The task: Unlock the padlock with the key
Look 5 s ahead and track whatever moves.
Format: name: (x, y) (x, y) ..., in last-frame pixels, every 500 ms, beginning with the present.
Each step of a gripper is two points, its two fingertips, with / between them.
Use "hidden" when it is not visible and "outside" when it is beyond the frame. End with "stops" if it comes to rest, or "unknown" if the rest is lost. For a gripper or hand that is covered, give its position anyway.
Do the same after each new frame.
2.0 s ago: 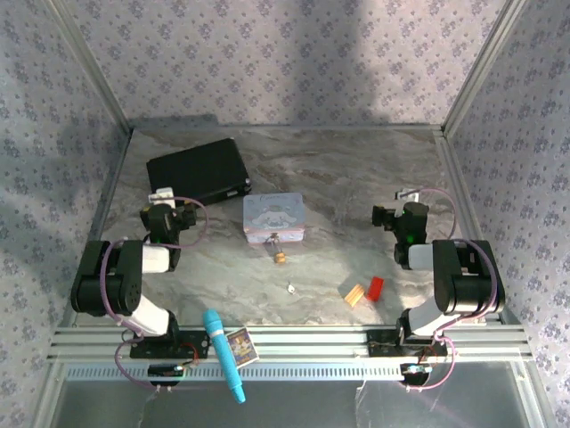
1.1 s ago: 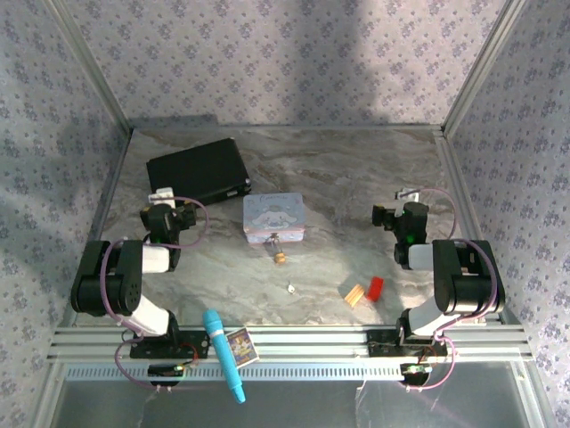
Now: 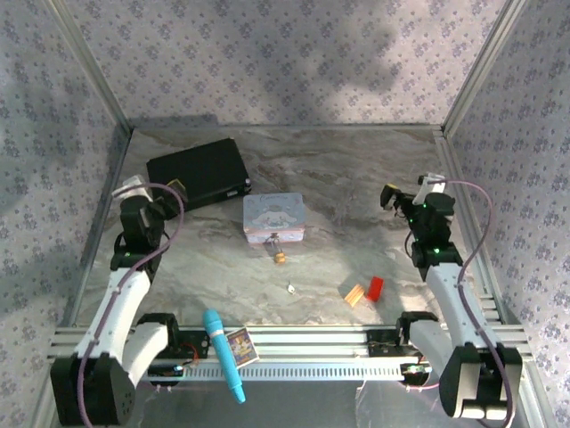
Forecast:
robot's left gripper: (145, 200)/(173, 184) (219, 240)/(242, 227) (243, 266)/(265, 253) (241, 267)/(262, 253) (241, 268)/(262, 254) (259, 272)/(273, 258) (283, 269)/(288, 261) (270, 266)/(275, 259) (259, 271)/(266, 263) stops
robot's right gripper: (391, 186)/(422, 193) (331, 232)/(356, 232) (294, 282)/(310, 278) (287, 291)/(297, 288) (292, 288)/(293, 288) (291, 281)/(291, 281) (290, 281)/(290, 281) (303, 288)/(303, 287) (299, 295)/(305, 292) (300, 290)/(311, 287) (295, 287)/(305, 285)

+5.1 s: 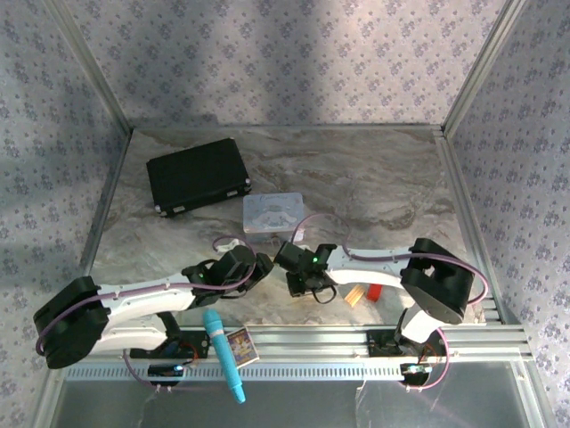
small silver key: hidden hidden hidden hidden hidden (295, 270) (292, 264) (288, 246) (278, 240) (277, 243) (275, 246)
robot's left gripper: (262, 271)/(270, 263) (262, 271)/(270, 263) (263, 272)/(272, 264) (267, 271)/(275, 264) (289, 268)/(297, 262) (288, 266)/(294, 261) (289, 263)/(289, 263) (279, 250)/(279, 250) (277, 237)/(277, 237) stops
robot's right gripper: (296, 287)/(307, 285) (309, 286)/(319, 284) (305, 287)/(313, 286) (311, 286)/(312, 286) (304, 279)/(304, 279) (301, 274)/(301, 274) (294, 269)/(297, 270) (293, 242)/(305, 248) (280, 239)/(283, 243) (277, 243)/(278, 245) (277, 248)/(278, 249)

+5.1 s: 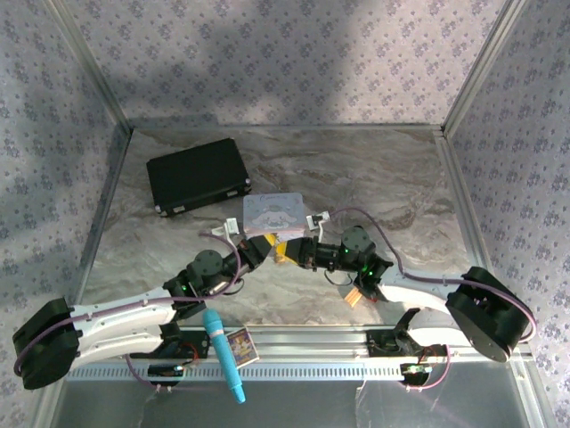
small brass padlock: (279, 254) (279, 254) (279, 254) (279, 255) (281, 256) (283, 255) (285, 253) (286, 251) (287, 250) stops
small silver key: (274, 246) (278, 248) (299, 257) (302, 258) (302, 257) (301, 257) (300, 259) stops
robot's left gripper: (274, 237)/(274, 237) (267, 243)/(274, 235) (257, 244)/(271, 238) (266, 248)/(279, 244) (276, 245)/(283, 242) (284, 244)/(285, 244) (282, 242)/(283, 242) (283, 240)/(283, 240) (283, 240)/(284, 240) (284, 239)/(285, 239) (289, 238)/(289, 238)
robot's right gripper: (277, 248)/(278, 249) (281, 250)/(281, 250) (305, 260)/(305, 260) (309, 264)/(309, 264) (308, 260)/(308, 260) (309, 260)/(309, 261) (304, 264)/(304, 264) (298, 263)/(299, 263) stops

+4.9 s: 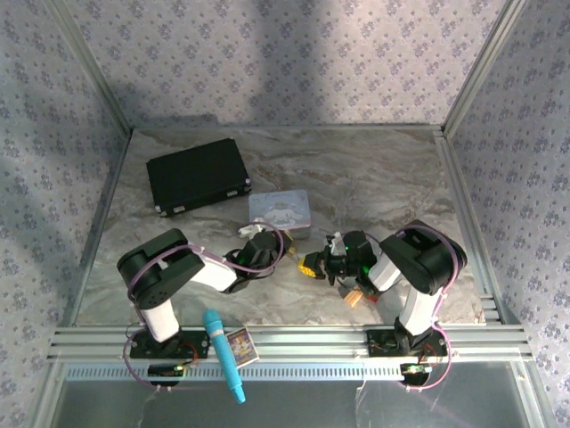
robot's left gripper: (288, 239)/(289, 238) (294, 238)/(294, 238) (294, 241)/(294, 240) (294, 242)/(295, 241) (294, 243)/(295, 242) (291, 249)/(295, 245) (297, 253)/(301, 250) (292, 254)/(298, 249) (289, 256)/(296, 250) (288, 249)/(291, 247) (287, 251)/(288, 251)
robot's right gripper: (299, 264)/(299, 264) (301, 264)/(301, 264) (306, 263)/(306, 264) (304, 262)/(304, 263) (301, 262)/(301, 262) (302, 264)/(302, 265) (298, 265)/(298, 265) (297, 264)/(298, 264) (297, 263)/(297, 263) (296, 263)/(296, 263) (300, 256)/(313, 262)

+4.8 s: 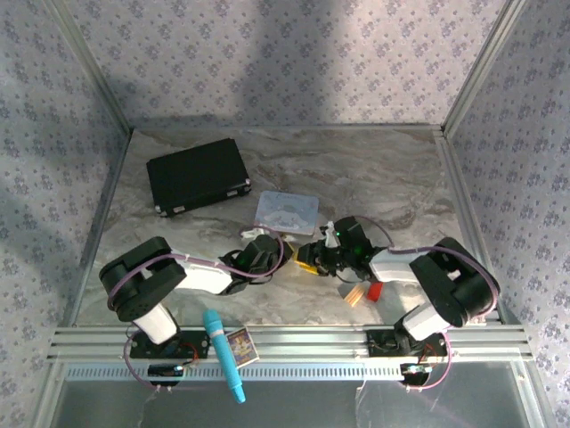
light blue tin box: (286, 218) (284, 219) (284, 220) (285, 221) (285, 221) (285, 221) (285, 222) (284, 224) (280, 225) (271, 223) (269, 222)
small brass padlock: (290, 252) (290, 255) (290, 257) (290, 257) (291, 257) (291, 257) (291, 259) (288, 262) (283, 267) (273, 267) hidden
small silver key: (295, 259) (294, 261) (294, 263) (295, 264) (295, 263) (295, 263) (295, 265) (293, 268) (286, 273) (276, 274) hidden
robot's left gripper: (289, 249)/(289, 249) (288, 253)/(289, 253) (289, 254)/(290, 254) (290, 255)/(290, 254) (290, 256)/(291, 256) (291, 256)/(291, 255) (291, 255)/(292, 255) (286, 260)/(287, 259) (281, 263)/(282, 262) (271, 260)/(272, 260) (265, 260)/(269, 260)
robot's right gripper: (295, 259)/(301, 264) (304, 261)/(318, 257) (298, 269)/(307, 262) (294, 270)/(302, 263) (295, 267)/(296, 266) (297, 267)/(297, 266) (297, 266)/(304, 263) (303, 254)/(326, 252) (306, 224)/(330, 228) (297, 218)/(313, 221) (295, 216)/(311, 220)

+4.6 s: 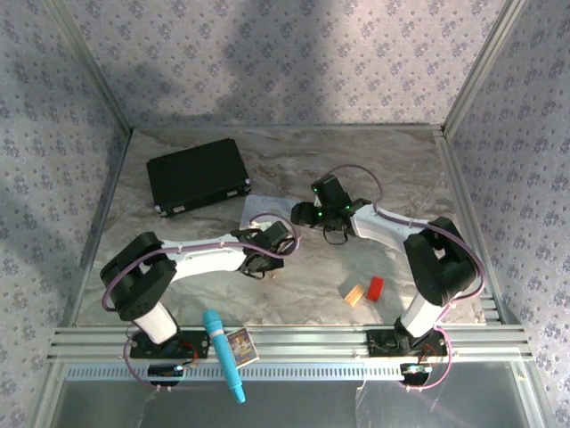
small brass padlock: (271, 267) hidden hidden hidden hidden hidden hidden (271, 258) (271, 258) (272, 257) (278, 257)
robot's left gripper: (269, 260)/(270, 260) (265, 260)/(269, 260) (263, 264)/(270, 265) (262, 267)/(271, 268) (266, 268)/(275, 269) (273, 266)/(282, 268) (248, 253)/(278, 253) (226, 251)/(258, 245) (219, 260)/(249, 251) stops
robot's right gripper: (296, 217)/(312, 221) (295, 216)/(311, 220) (295, 216)/(311, 220) (295, 216)/(310, 220) (295, 216)/(311, 221) (294, 216)/(312, 221) (300, 212)/(327, 216) (282, 238)/(309, 232) (271, 262)/(288, 256) (272, 261)/(285, 257) (279, 262)/(283, 261)

